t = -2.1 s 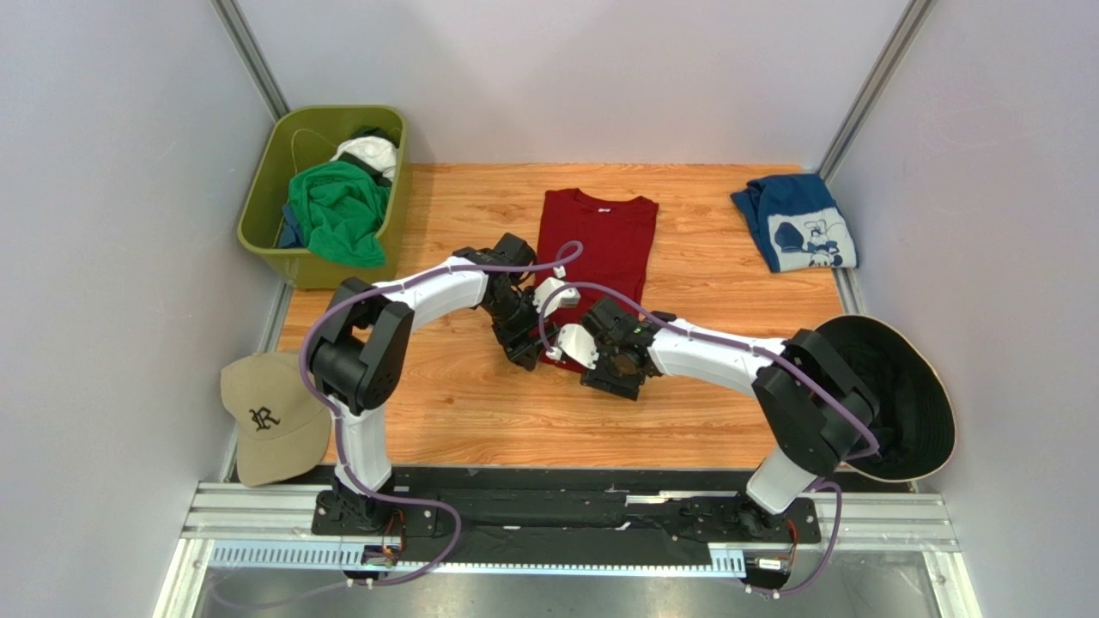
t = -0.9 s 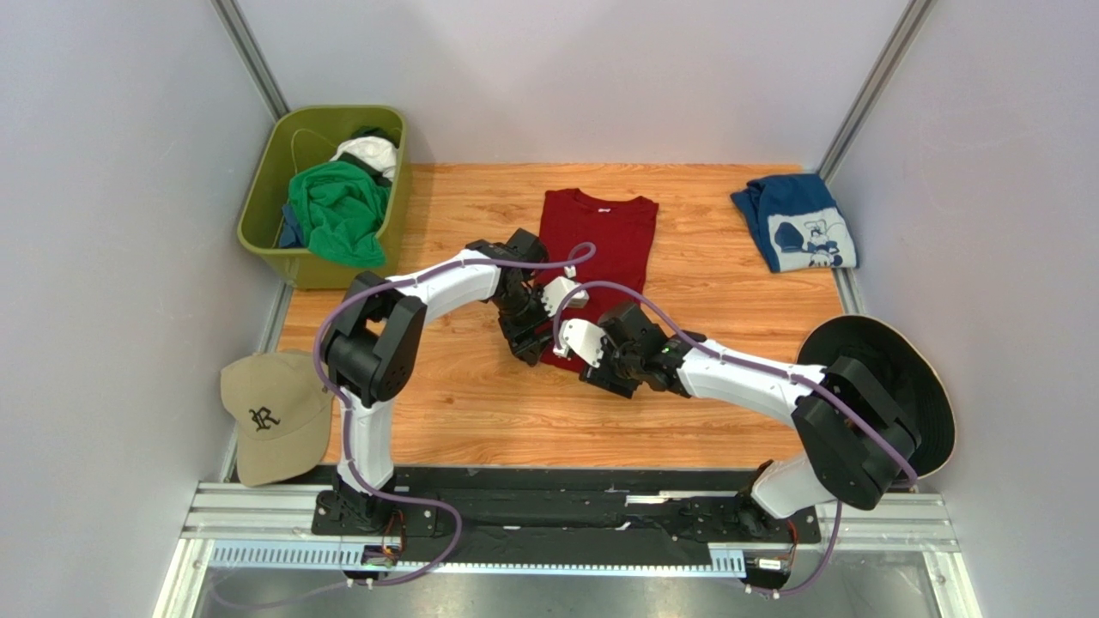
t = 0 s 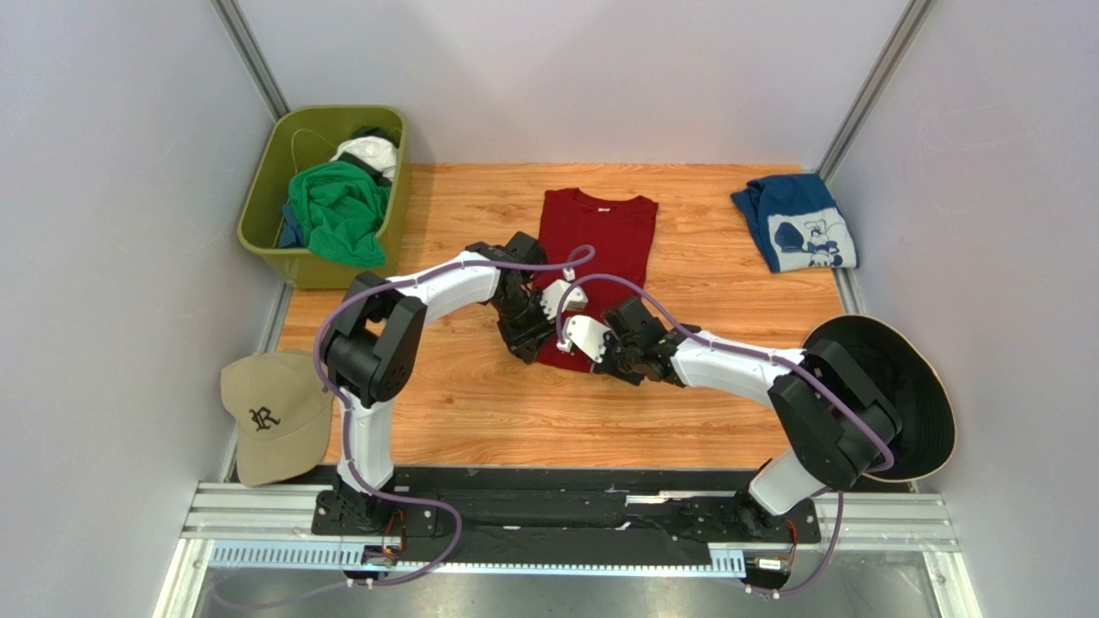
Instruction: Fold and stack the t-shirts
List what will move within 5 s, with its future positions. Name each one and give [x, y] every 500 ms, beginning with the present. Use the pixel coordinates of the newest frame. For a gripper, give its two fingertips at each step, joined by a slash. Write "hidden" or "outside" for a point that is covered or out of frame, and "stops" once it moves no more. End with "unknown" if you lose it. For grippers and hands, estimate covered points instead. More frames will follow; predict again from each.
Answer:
dark red t-shirt: [592, 282] [589, 288] [577, 317] [577, 317] [578, 305] [575, 297] [577, 289] [575, 280] [575, 275] [579, 268] [580, 266]
left gripper: [520, 357]/[532, 360] [519, 364]/[527, 367] [507, 401]/[514, 403] [506, 389]/[513, 390] [513, 344]/[520, 346] [517, 291]/[524, 292] [522, 262]/[529, 264] [522, 251]/[529, 251] [524, 243]/[530, 243] [526, 238]/[550, 226] [528, 241]/[566, 222]
right gripper: [598, 371]/[637, 383] [604, 378]/[639, 388] [599, 408]/[630, 415] [602, 398]/[630, 405] [605, 359]/[627, 366] [611, 309]/[628, 316] [611, 275]/[625, 280] [615, 265]/[628, 268] [620, 258]/[633, 263] [615, 248]/[646, 261] [616, 237]/[653, 260]

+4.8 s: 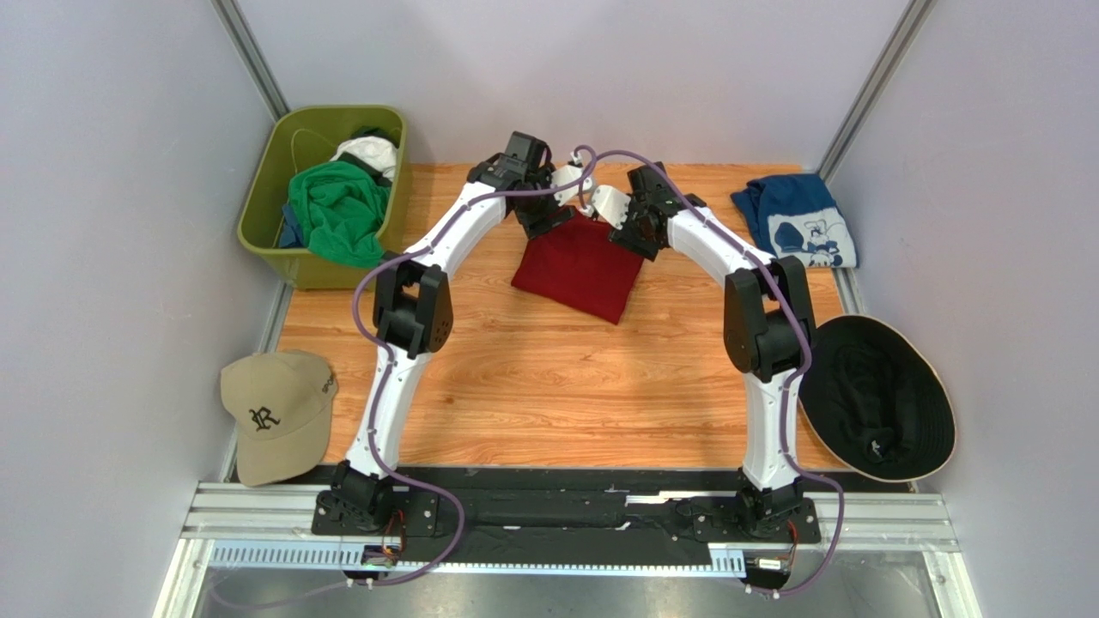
dark red t-shirt: [580, 266] [580, 266] [580, 266] [580, 266] [580, 266] [580, 266] [580, 266] [579, 267] [577, 269] [575, 271] [621, 260]
left gripper: [531, 237]/[567, 220] [525, 247]/[566, 225] [523, 250]/[566, 226] [524, 247]/[567, 223] [525, 254]/[569, 231] [529, 265]/[574, 245] [531, 268]/[575, 249] [531, 270]/[575, 251] [529, 271]/[575, 252] [529, 271]/[574, 254] [512, 243]/[558, 221]
right gripper: [613, 240]/[653, 258] [620, 233]/[654, 262] [627, 226]/[646, 266] [633, 224]/[629, 270] [632, 227]/[623, 275] [630, 227]/[621, 275] [629, 228]/[619, 275] [619, 230]/[611, 278] [618, 244]/[613, 281] [620, 269]/[616, 282] [666, 252]/[662, 261]

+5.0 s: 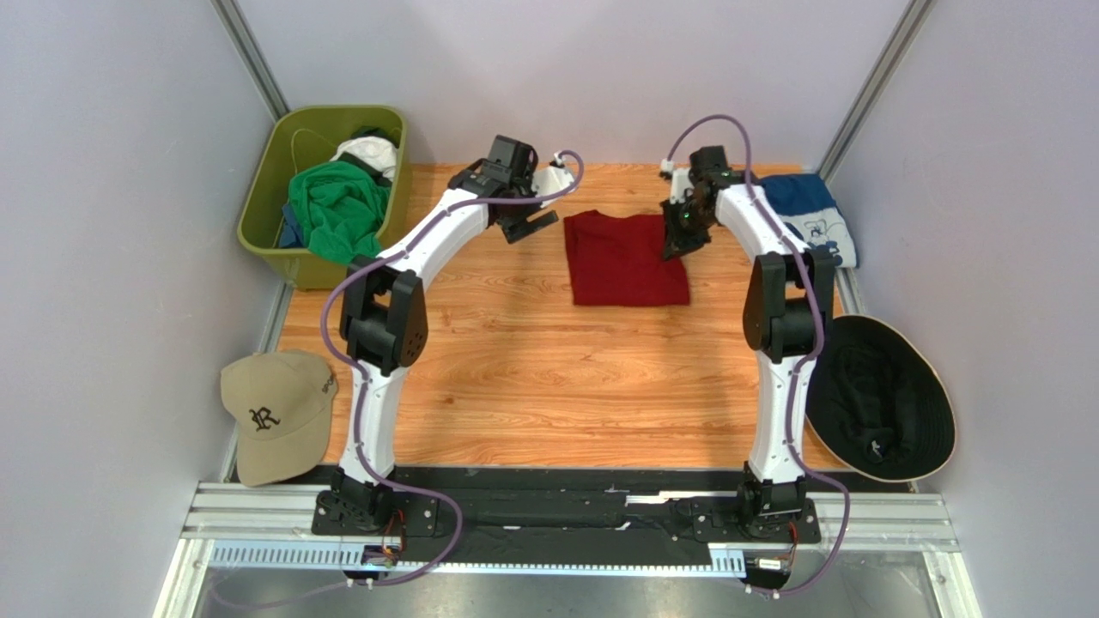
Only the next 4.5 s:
dark red t-shirt: [625, 259] [697, 223] [731, 221] [765, 220] [787, 221] [805, 221] stops
left gripper: [510, 240]/[556, 218] [505, 251]/[551, 227] [503, 254]/[550, 230] [501, 257]/[549, 233] [501, 260]/[549, 236] [501, 262]/[549, 238] [501, 264]/[549, 241] [498, 266]/[545, 239] [483, 264]/[524, 223] [462, 273]/[493, 221]
right gripper: [670, 251]/[666, 259] [740, 215]/[738, 223] [770, 208]/[770, 217] [801, 204]/[803, 213] [826, 205]/[828, 214] [847, 207]/[849, 216] [850, 205]/[850, 223] [833, 190]/[829, 232] [810, 187]/[806, 239] [778, 204]/[771, 261]

